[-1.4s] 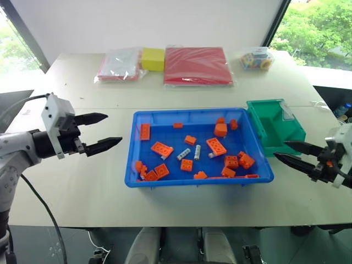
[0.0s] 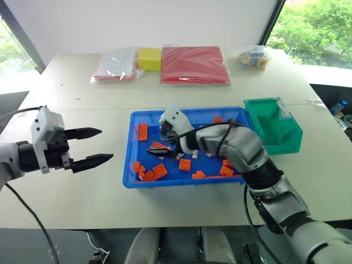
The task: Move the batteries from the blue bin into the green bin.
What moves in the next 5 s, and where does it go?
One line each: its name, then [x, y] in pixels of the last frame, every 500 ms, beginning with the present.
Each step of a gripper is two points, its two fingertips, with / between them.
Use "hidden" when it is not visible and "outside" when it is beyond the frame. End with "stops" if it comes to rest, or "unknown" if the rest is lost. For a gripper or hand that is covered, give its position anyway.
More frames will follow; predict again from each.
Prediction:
white battery: [164, 154] [161, 155] [162, 156] [162, 156] [162, 156] [161, 155] hidden [259, 130] [265, 130] [269, 130] hidden
white battery: [182, 155] [176, 154] [175, 153] [175, 153] [175, 153] hidden [188, 153] [184, 153] [184, 153] [184, 153] hidden
white battery: [195, 152] [189, 151] [189, 150] [189, 150] [188, 150] hidden [194, 151] [191, 150] [192, 150] [192, 150] [195, 151]
white battery: [213, 153] hidden [207, 151] [206, 151] [206, 151] [206, 151] [212, 151] [209, 151] [210, 151] hidden hidden
long orange brick: [160, 149] [154, 148] [160, 139] [166, 137] [165, 137] [165, 137] [171, 137] stops
square orange brick: [185, 164] [179, 164] [178, 163] [178, 163] [178, 163] [182, 164] [193, 166] stops
square orange brick: [229, 161] hidden hidden [222, 158] [222, 158] [221, 157] [228, 160] [224, 158] hidden hidden hidden
left gripper: [102, 131]/[114, 155] [96, 128]/[109, 151] [98, 125]/[111, 148] [102, 123]/[115, 146] [106, 125]/[118, 149] [107, 121]/[120, 146] [113, 118]/[125, 143] [116, 114]/[128, 138] [117, 116]/[129, 140] [117, 116]/[129, 140] [118, 114]/[130, 138]
right gripper: [146, 151]/[159, 141] [145, 155]/[151, 142] [152, 143]/[155, 134] [152, 137]/[158, 122] [157, 159]/[155, 140] [155, 159]/[156, 151] [194, 100]/[197, 98] [228, 104]/[240, 94] [195, 145]/[206, 132] [178, 157]/[187, 145] [198, 145]/[209, 133]

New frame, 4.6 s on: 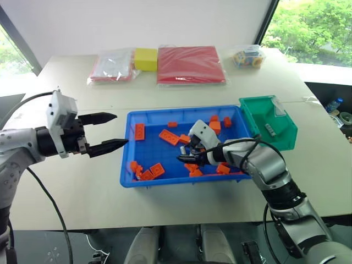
white battery: [184, 153] hidden hidden hidden hidden hidden hidden [269, 139] hidden hidden [274, 142]
white battery: [193, 150] [195, 151] [198, 152] [200, 152] [199, 152] [196, 151] [205, 145] [268, 134] hidden hidden hidden
white battery: hidden hidden hidden [211, 151] hidden hidden [214, 156] [214, 156] [216, 156] [216, 157] hidden
square orange brick: hidden hidden hidden [226, 159] [228, 160] hidden [228, 160] [226, 160] [228, 160] [228, 160] [238, 166]
left gripper: [117, 116]/[129, 140] [119, 113]/[131, 137] [120, 110]/[132, 134] [122, 109]/[134, 133] [123, 111]/[134, 135] [124, 112]/[135, 137] [123, 110]/[134, 134] [127, 106]/[137, 130] [128, 107]/[139, 131] [128, 110]/[139, 135] [129, 113]/[140, 137]
right gripper: [176, 157]/[185, 145] [203, 142]/[215, 130] [230, 127]/[245, 116] [232, 124]/[248, 112] [191, 151]/[204, 137] [189, 158]/[200, 146] [203, 145]/[209, 139] [263, 124]/[277, 112] [222, 158]/[221, 136] [212, 166]/[210, 150] [232, 103]/[235, 100]

